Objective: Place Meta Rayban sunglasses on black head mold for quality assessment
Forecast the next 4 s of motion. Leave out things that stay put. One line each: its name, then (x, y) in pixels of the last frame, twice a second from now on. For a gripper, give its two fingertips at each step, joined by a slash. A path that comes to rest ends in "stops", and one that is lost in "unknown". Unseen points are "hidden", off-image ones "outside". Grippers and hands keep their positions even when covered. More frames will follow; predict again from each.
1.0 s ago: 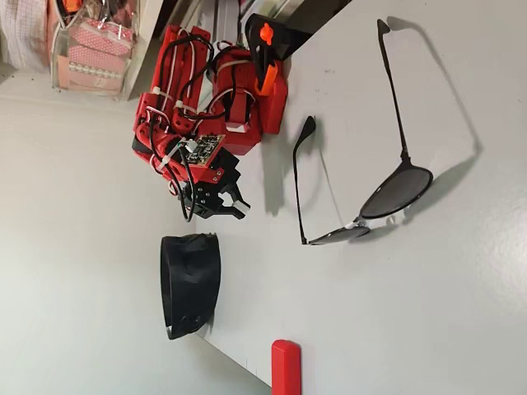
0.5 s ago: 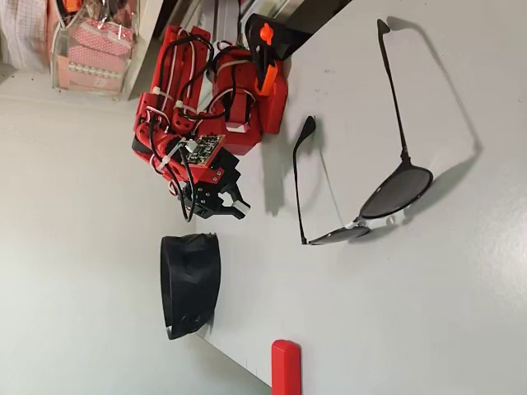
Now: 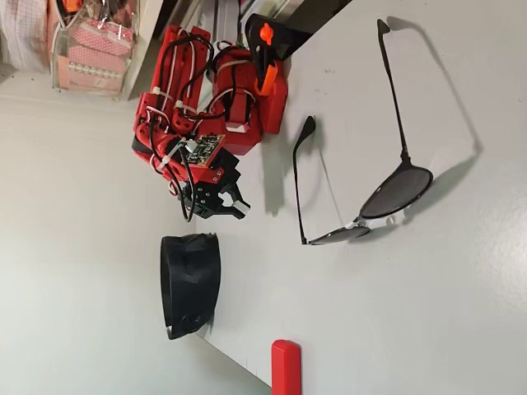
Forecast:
robot gripper: (243, 217)/(249, 207) (243, 217)/(249, 207) (243, 217)/(249, 207) (243, 217)/(249, 207) (243, 218)/(250, 208) (227, 224)/(236, 207) (219, 236)/(229, 207) (261, 251)/(265, 213) (304, 265)/(302, 218)

